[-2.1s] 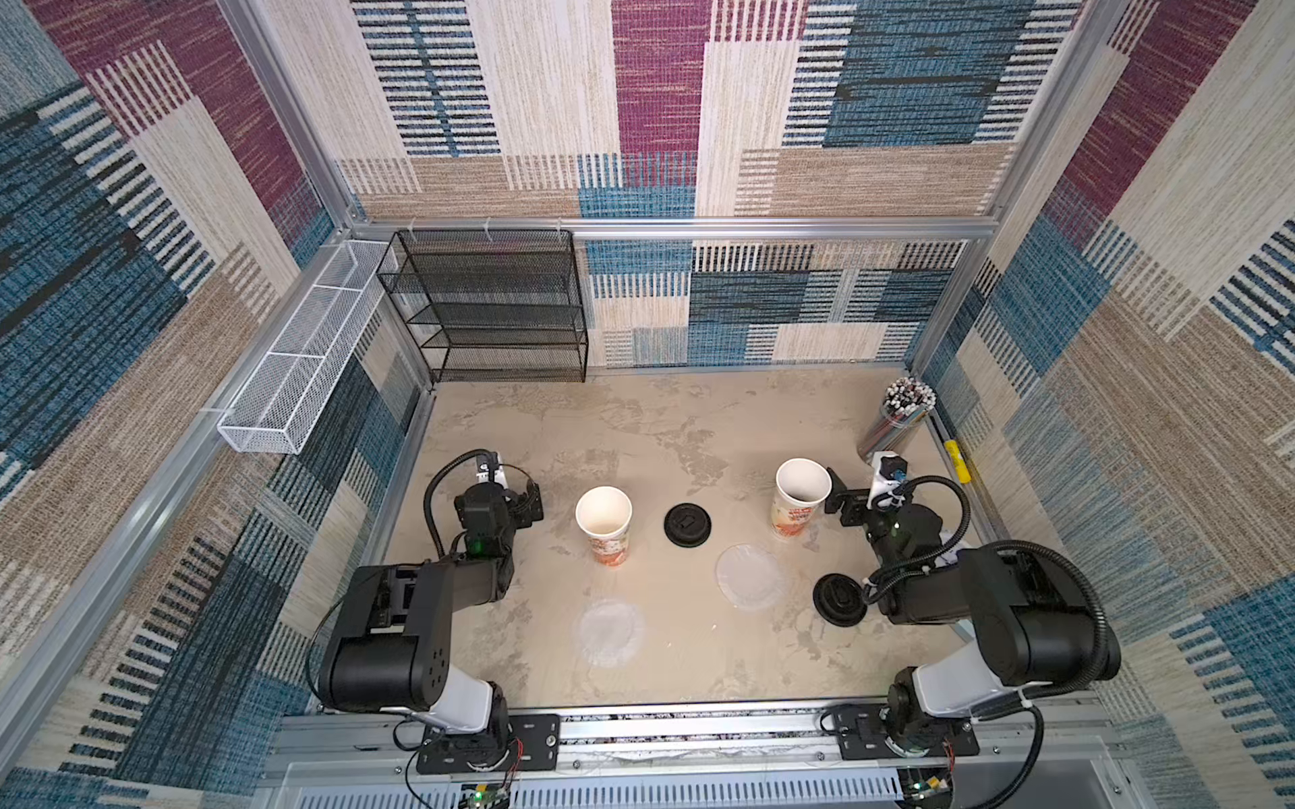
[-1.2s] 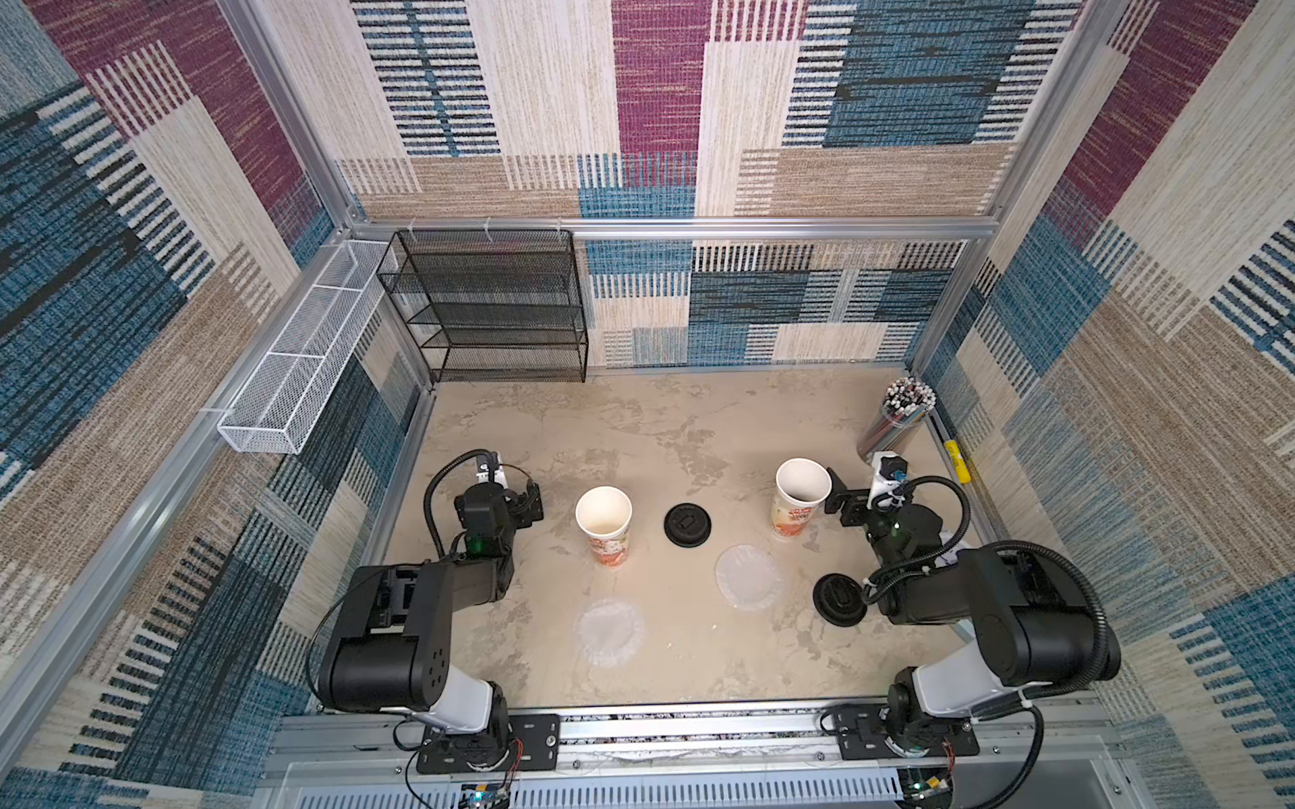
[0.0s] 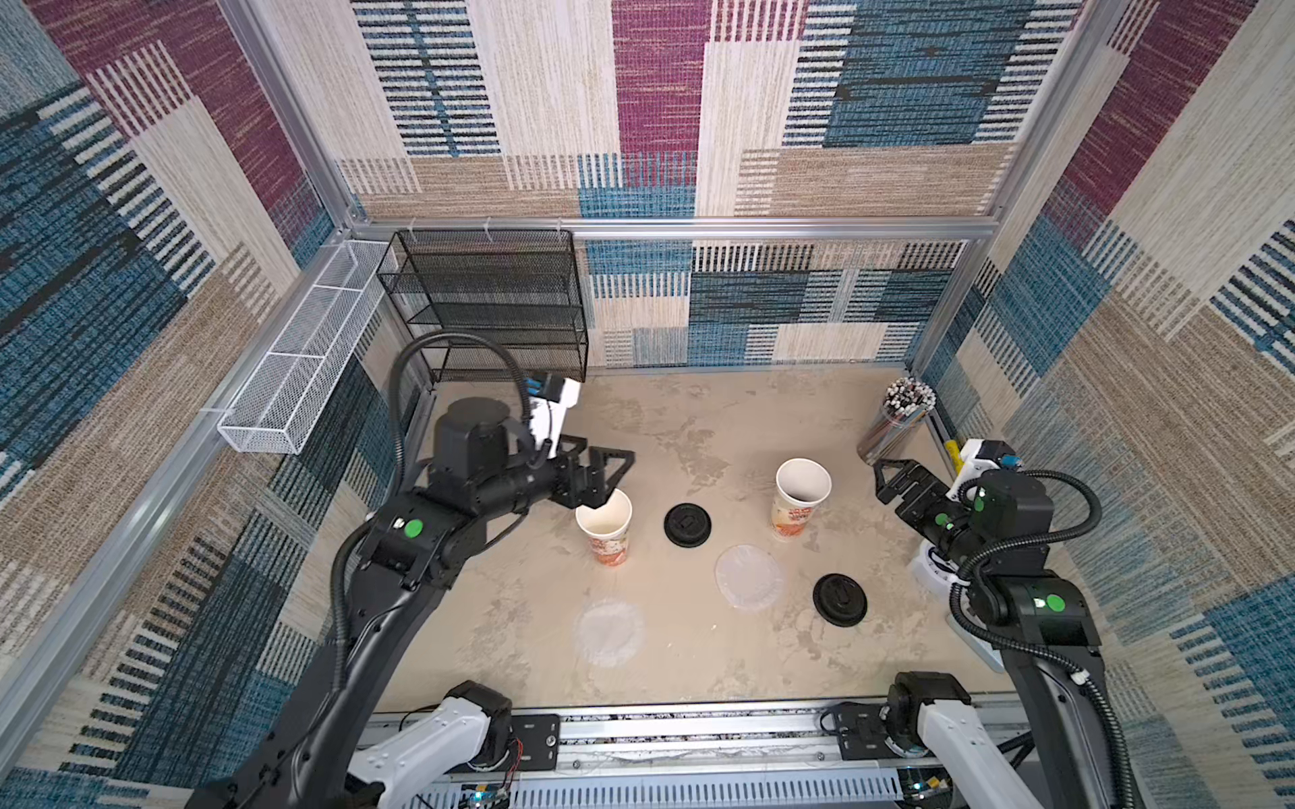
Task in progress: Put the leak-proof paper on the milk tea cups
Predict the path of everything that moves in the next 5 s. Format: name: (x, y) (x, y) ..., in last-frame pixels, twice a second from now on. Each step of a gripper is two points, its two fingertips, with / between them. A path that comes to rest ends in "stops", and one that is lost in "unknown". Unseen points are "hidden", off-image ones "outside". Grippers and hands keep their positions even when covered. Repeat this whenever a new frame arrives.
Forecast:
translucent round leak-proof paper: (749, 576) (749, 576) (749, 576) (749, 577) (753, 579) (764, 582) (767, 582) (767, 582) (767, 582) (774, 578) (794, 562)
robot's left gripper: (584, 442)/(630, 455) (711, 510)/(751, 530) (727, 535)/(763, 552) (721, 552)/(755, 565) (718, 570)/(742, 577) (728, 583)/(744, 586) (729, 584)/(744, 587) (729, 584)/(744, 587) (729, 584)/(744, 587) (729, 583)/(747, 587) (718, 536)/(752, 542)
robot's right gripper: (877, 462)/(917, 495) (843, 531)/(870, 562) (818, 568)/(837, 595) (811, 574)/(827, 598) (802, 577)/(815, 598) (792, 581)/(806, 602) (784, 580)/(799, 599) (781, 578)/(792, 592) (783, 577)/(791, 587) (787, 578)/(787, 579) (812, 564)/(813, 565)

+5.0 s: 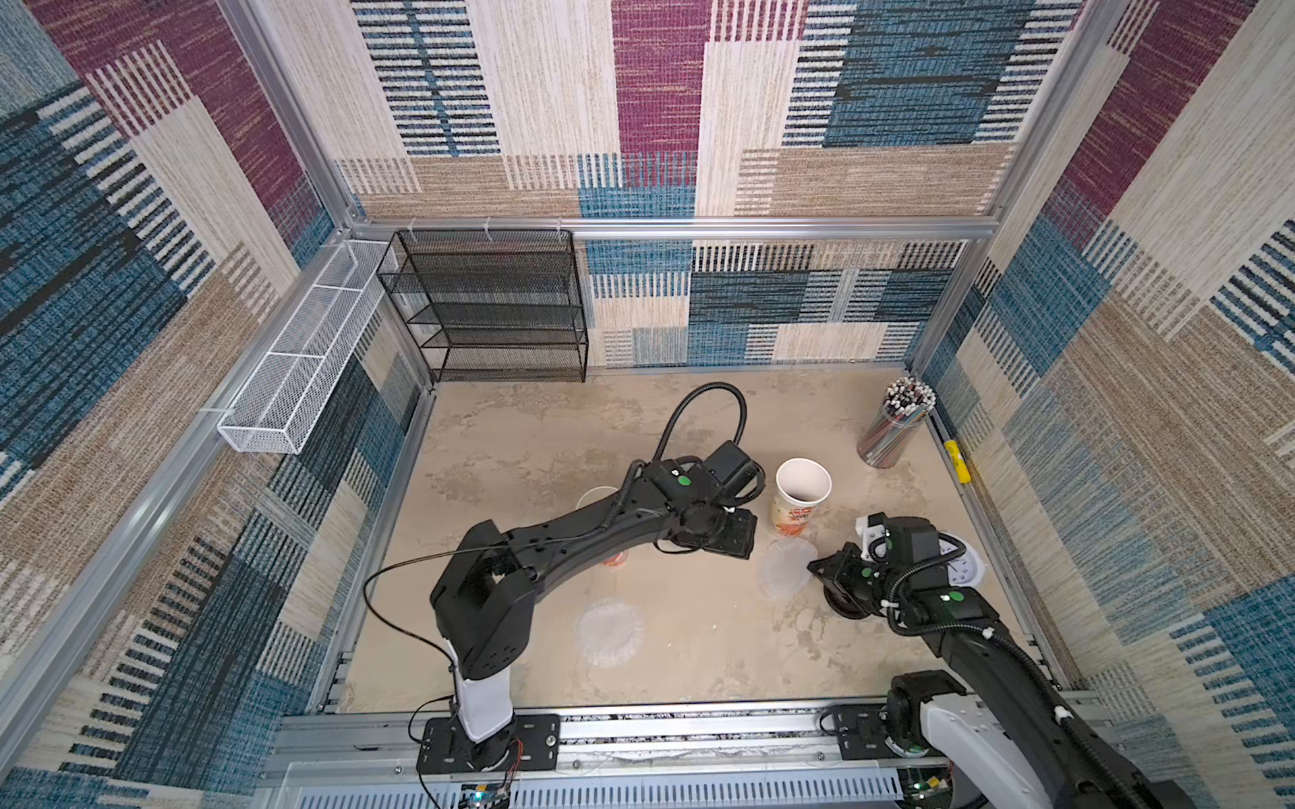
translucent round leak-proof paper: (787, 568) (859, 491) (791, 459) (799, 475) stops
robot's left gripper: (719, 541)/(753, 547) (700, 466)/(747, 467) (730, 457)/(769, 447) (751, 472)/(787, 459) stops
robot's right gripper: (809, 566)/(809, 567) (896, 471)/(897, 471) (806, 456)/(806, 456) (826, 475)/(826, 476) (830, 481)/(831, 481) (833, 483)/(833, 483) (828, 478)/(847, 489) (853, 514)/(891, 542) (840, 572)/(881, 614) stops

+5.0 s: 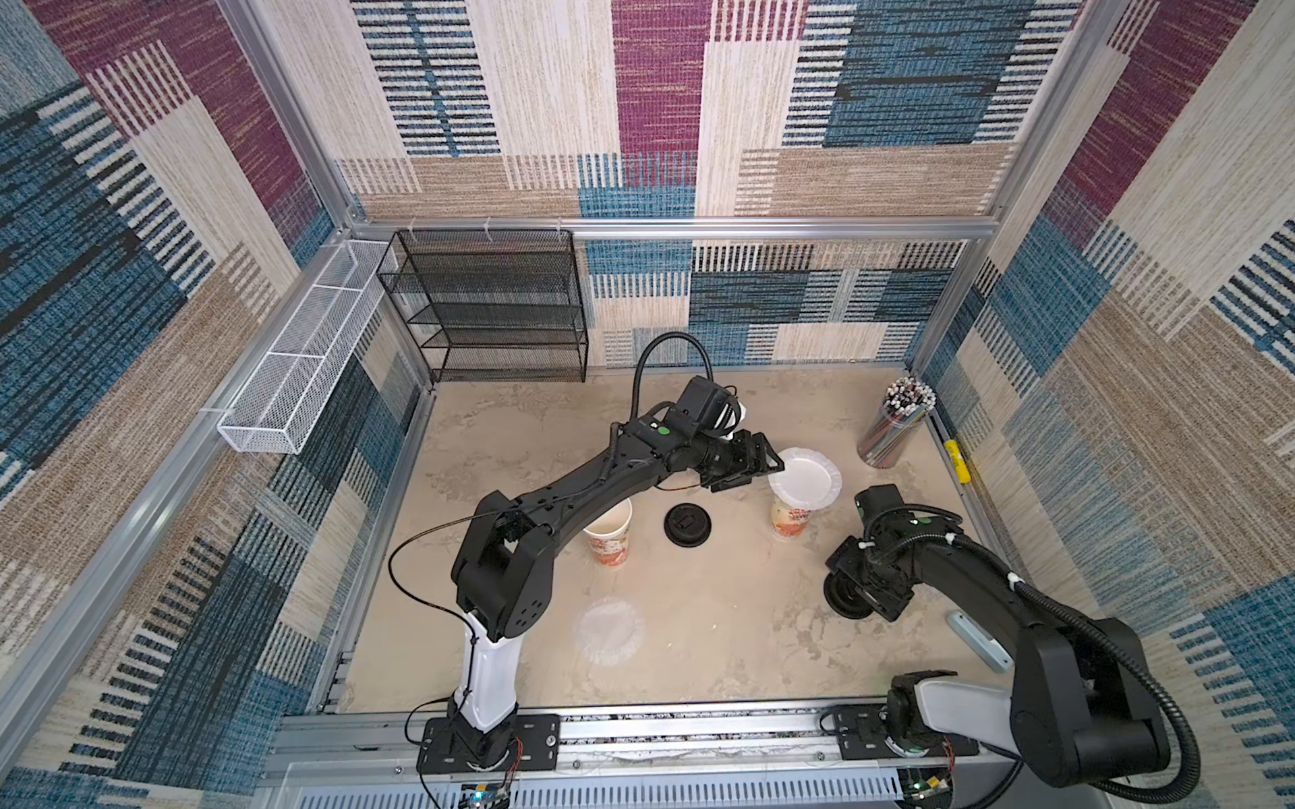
black plastic cup lid: (850, 593) (851, 593) (861, 586) (884, 534) (825, 473) (803, 467) (805, 474) stops
robot's right gripper: (836, 574)/(874, 609) (839, 580)/(875, 611) (843, 578)/(875, 606) (883, 503)/(920, 532) (812, 441)/(853, 449) (781, 460)/(820, 462) (790, 473)/(830, 474) stops

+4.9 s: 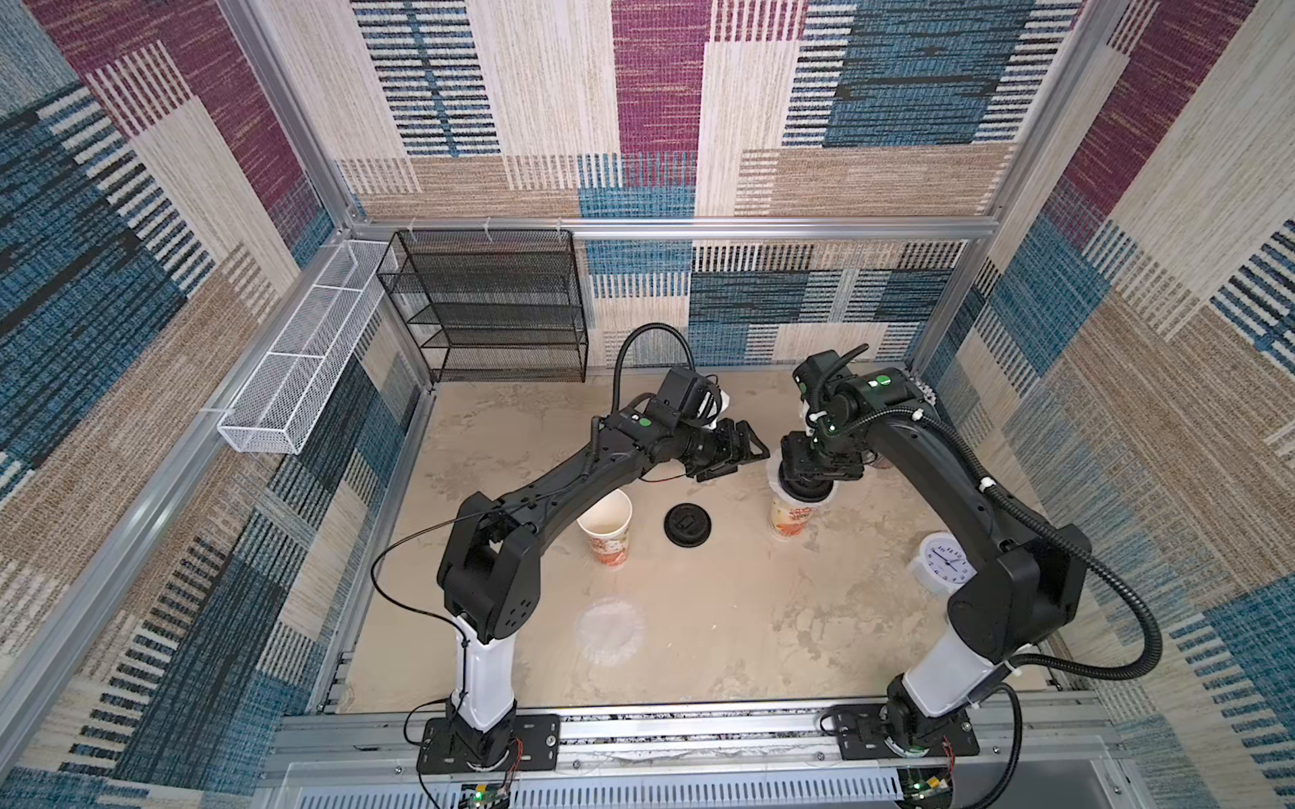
robot's left gripper: (738, 466)/(769, 453) (738, 466)/(769, 453) (739, 466)/(769, 453) (739, 466)/(770, 453) (739, 468)/(770, 454) (740, 469)/(770, 456) (749, 479)/(777, 466) (753, 476)/(776, 465) (761, 481)/(777, 473) (764, 484)/(779, 477) (751, 458)/(776, 444)

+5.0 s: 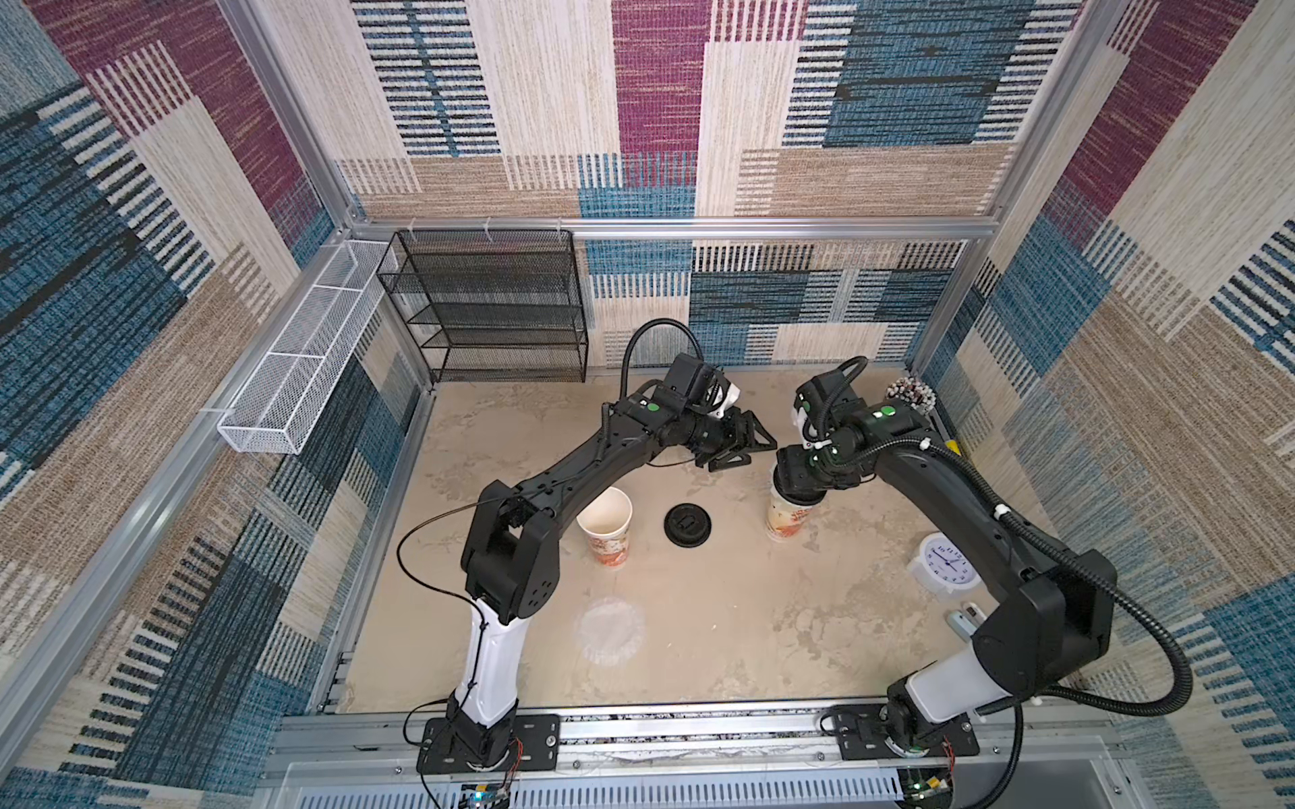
robot's left gripper: (751, 458)/(776, 444) (764, 474)/(791, 457) (769, 481)/(793, 469) (771, 486)/(793, 477) stops
robot's right gripper: (781, 486)/(819, 483) (780, 487)/(819, 484) (780, 488)/(819, 483) (780, 487)/(822, 484) (795, 443)/(832, 446) (815, 501)/(833, 514) (808, 509)/(822, 521) (808, 510)/(819, 520) (805, 513)/(815, 522) (826, 469)/(837, 480) (829, 479)/(837, 491)

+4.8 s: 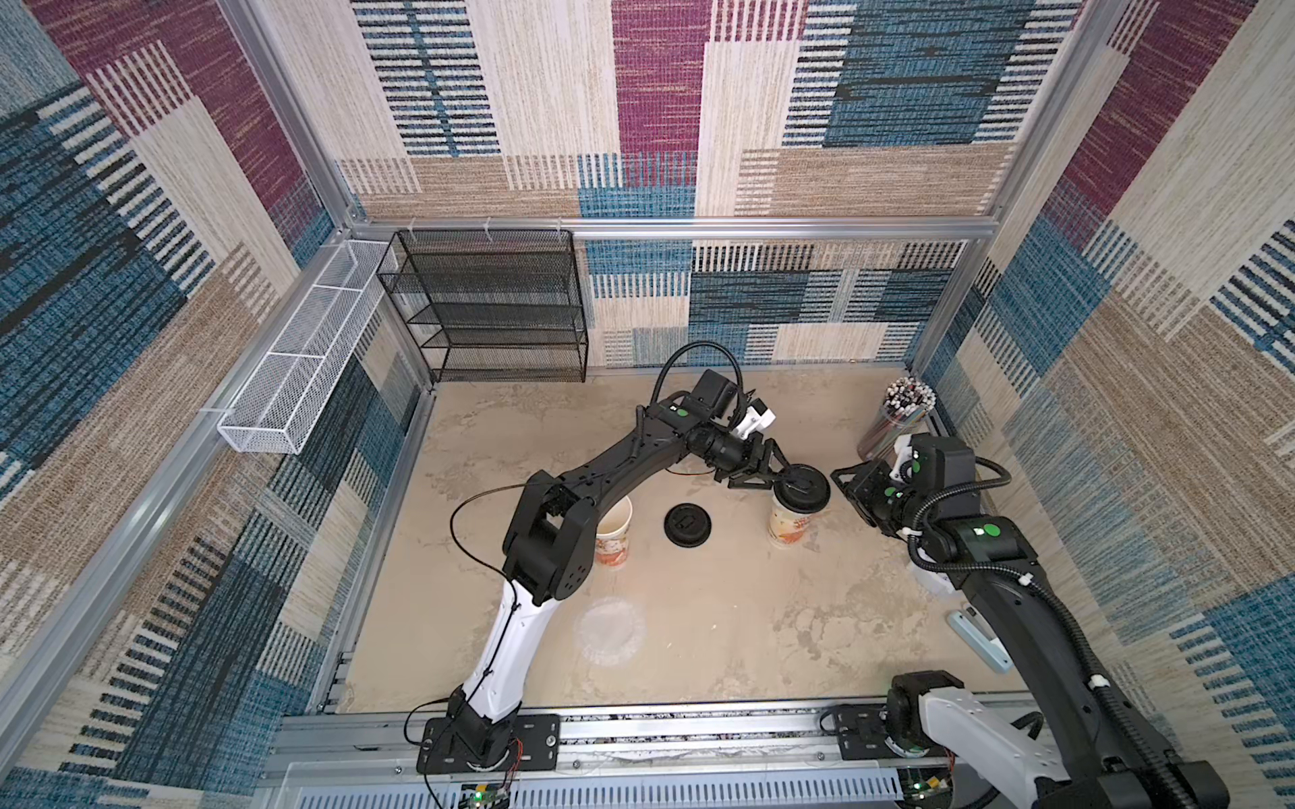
robot's right gripper: (832, 473)/(842, 486) (825, 479)/(833, 491) (832, 465)/(840, 479) (824, 478)/(831, 489) (818, 476)/(825, 485) (823, 475)/(832, 486) (824, 512)/(831, 522) (817, 515)/(824, 525) (821, 508)/(826, 515) stops

